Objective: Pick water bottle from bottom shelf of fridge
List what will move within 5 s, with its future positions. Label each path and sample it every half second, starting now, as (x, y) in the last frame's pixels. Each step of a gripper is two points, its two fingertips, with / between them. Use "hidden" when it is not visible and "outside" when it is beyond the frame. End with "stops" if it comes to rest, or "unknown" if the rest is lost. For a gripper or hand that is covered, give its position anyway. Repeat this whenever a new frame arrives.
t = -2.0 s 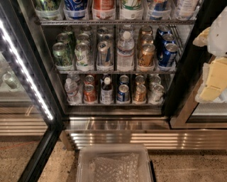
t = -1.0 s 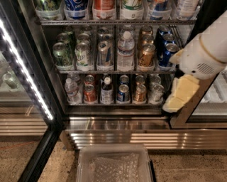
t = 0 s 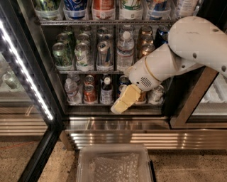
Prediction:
yellow two-finger gripper: (112, 111)/(124, 73) (112, 115)/(125, 80) (105, 115)/(120, 84) (97, 114)/(114, 86) (95, 114)/(114, 87) (82, 119)/(106, 93) (70, 121)/(99, 96) (70, 116)/(101, 94) (60, 113)/(92, 93) (63, 109)/(84, 95) (65, 106)/(76, 97)

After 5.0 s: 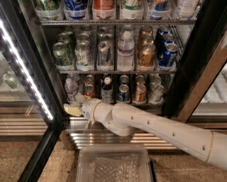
yellow two-finger gripper: (65, 106)/(76, 97) (56, 109)/(78, 85) (52, 108)/(73, 83) (50, 107)/(69, 83) (50, 108)/(70, 81) (57, 106)/(77, 79) (63, 104)/(83, 77) (63, 105)/(82, 80) (60, 108)/(78, 84) (58, 108)/(77, 85) (57, 106)/(75, 85)

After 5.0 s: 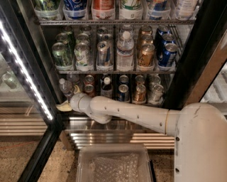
clear plastic water bottle: (69, 91) (67, 92) (66, 94) (66, 95) (67, 93) (69, 93) (70, 93) (70, 93) (70, 93) (68, 92) (67, 94)
clear plastic water bottle: (74, 81) (74, 81) (74, 82) (74, 82) (74, 82) (74, 82) (74, 82) (74, 82) (74, 82) (74, 82) (73, 86)
yellow two-finger gripper: (57, 106)/(75, 85) (56, 104)/(73, 86) (58, 102)/(70, 87) (59, 100)/(70, 87) (62, 98)/(71, 87) (63, 97)/(73, 87) (65, 97)/(75, 87) (64, 97)/(75, 87) (64, 97)/(75, 86) (62, 96)/(73, 85) (60, 99)/(72, 88)

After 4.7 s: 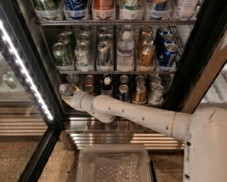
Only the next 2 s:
clear plastic water bottle: (68, 92) (67, 95) (67, 99) (67, 103) (66, 106)
clear plastic water bottle: (74, 82) (73, 87) (73, 89) stops
yellow two-finger gripper: (62, 96)/(72, 85) (60, 100)/(72, 89) (59, 104)/(72, 93) (58, 107)/(72, 96) (58, 111)/(72, 99)

